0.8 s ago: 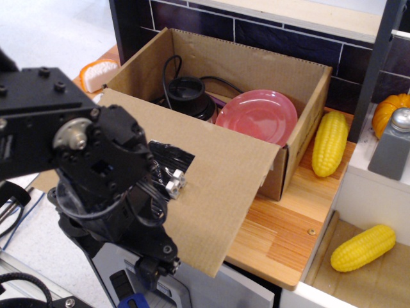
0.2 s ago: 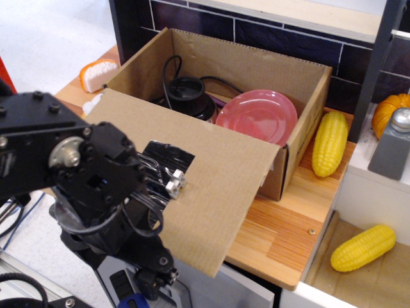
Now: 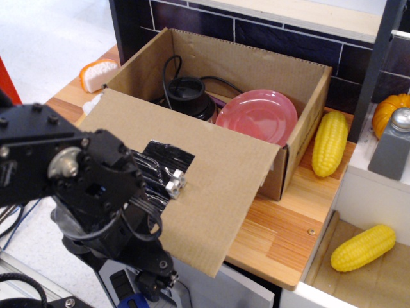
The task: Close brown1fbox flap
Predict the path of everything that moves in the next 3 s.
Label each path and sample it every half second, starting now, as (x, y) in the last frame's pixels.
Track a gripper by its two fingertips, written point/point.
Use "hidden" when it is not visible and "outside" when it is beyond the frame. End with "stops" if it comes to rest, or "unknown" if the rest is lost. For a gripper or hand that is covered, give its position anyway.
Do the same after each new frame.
brown cardboard box flap: (160, 174) (160, 174) (158, 167) (158, 142) (177, 107) (202, 72) (217, 51)
black robot gripper: (100, 270)/(168, 300) (107, 272)/(173, 304) (100, 236)/(162, 267) (101, 175)/(159, 206) (139, 124)/(193, 156) (184, 79)/(234, 112) (211, 51)/(258, 86)

